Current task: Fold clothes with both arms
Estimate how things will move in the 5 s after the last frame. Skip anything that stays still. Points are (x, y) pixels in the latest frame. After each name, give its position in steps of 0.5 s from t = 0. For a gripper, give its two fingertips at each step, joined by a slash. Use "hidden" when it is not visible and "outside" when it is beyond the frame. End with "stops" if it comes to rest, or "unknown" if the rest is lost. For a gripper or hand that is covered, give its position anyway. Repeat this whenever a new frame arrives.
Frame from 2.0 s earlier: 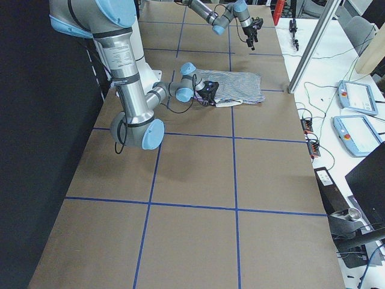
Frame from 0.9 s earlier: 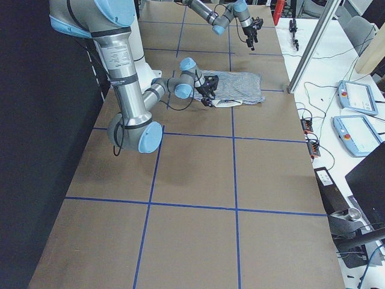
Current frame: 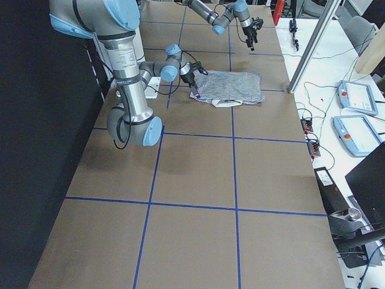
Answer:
robot's right gripper: (197, 90)/(199, 98) (193, 92)/(196, 99) (192, 91)/(195, 96) (192, 93)/(194, 96) (192, 92)/(194, 96) (193, 94)/(195, 96) (193, 94)/(195, 96) (195, 95)/(195, 95) (195, 101)/(195, 101) (191, 106)/(191, 106) (190, 102)/(192, 107)

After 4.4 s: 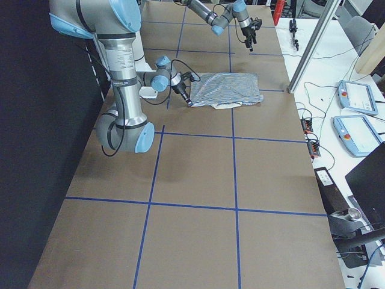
robot's left gripper: (255, 45)/(252, 52) (255, 46)/(251, 53) (255, 46)/(251, 53) (248, 49)/(246, 54) (225, 55)/(224, 58) (202, 63)/(201, 67) (197, 69)/(196, 74) (196, 71)/(196, 75) (194, 74)/(195, 76) stops
robot's right gripper: (192, 106)/(192, 106) (189, 103)/(191, 107) (197, 97)/(200, 104) (207, 89)/(210, 98) (212, 82)/(212, 94) stops

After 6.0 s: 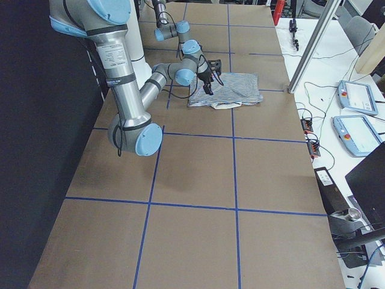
robot's right gripper: (212, 83)/(212, 95) (212, 83)/(212, 95) (210, 80)/(206, 92) (202, 77)/(196, 86) (200, 88)/(193, 95) (199, 94)/(192, 100) (199, 93)/(192, 98) (200, 93)/(193, 98) (200, 94)/(194, 100) stops

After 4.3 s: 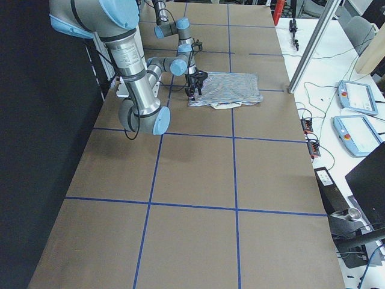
striped shirt: (225, 90) (225, 90) (225, 90) (225, 90) (224, 89) (223, 88) (220, 86) (213, 85) (216, 85) (220, 85) (221, 85)
robot's left gripper: (192, 74)/(192, 74) (192, 74)/(192, 74) (192, 74)/(192, 74) (192, 74)/(192, 74) (192, 74)/(192, 74) (192, 72)/(192, 73) (186, 58)/(186, 58) (187, 52)/(187, 52) (203, 55)/(203, 55) (219, 58)/(219, 59) (225, 62)/(225, 63)
robot's right gripper: (200, 96)/(194, 101) (200, 96)/(194, 101) (200, 97)/(194, 102) (199, 97)/(193, 102) (197, 99)/(195, 100) (197, 95)/(196, 96) (195, 81)/(194, 82) (192, 78)/(192, 79) (207, 82)/(206, 83) (224, 84)/(223, 84) (229, 87)/(228, 88)

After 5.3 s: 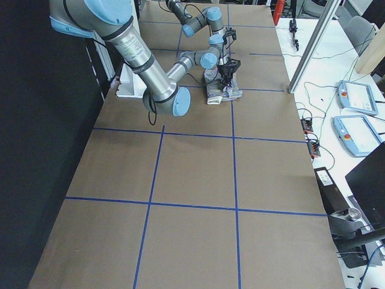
robot's left gripper: (226, 63)/(226, 63) (227, 65)/(227, 65) (227, 65)/(227, 66) (231, 56)/(230, 61) (234, 50)/(231, 56) (233, 50)/(231, 56) (233, 51)/(231, 56) (233, 50)/(231, 56) (233, 50)/(231, 56) (233, 50)/(231, 56) (231, 55)/(230, 60)
robot's right gripper: (230, 87)/(230, 88) (230, 88)/(230, 89) (231, 88)/(230, 89) (232, 79)/(229, 86) (227, 77)/(225, 86) (222, 81)/(222, 88) (218, 81)/(219, 89) (219, 84)/(220, 91) (230, 90)/(232, 96) (245, 87)/(247, 94) (250, 77)/(251, 86)

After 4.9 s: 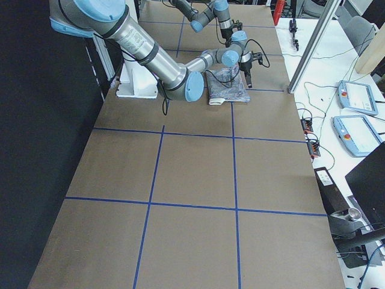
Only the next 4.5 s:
robot's left gripper: (232, 52)/(231, 58) (228, 63)/(228, 69) (229, 68)/(229, 75) (234, 66)/(234, 74) (243, 60)/(242, 68) (247, 55)/(246, 63) (247, 43)/(244, 50) (248, 13)/(243, 20) outside outside
robot's right gripper: (249, 80)/(250, 88) (251, 75)/(252, 84) (251, 75)/(252, 85) (251, 76)/(252, 86) (251, 77)/(252, 86) (250, 78)/(251, 87) (249, 88)/(250, 99) (245, 111)/(251, 125) (235, 153)/(242, 171) (210, 180)/(214, 201)

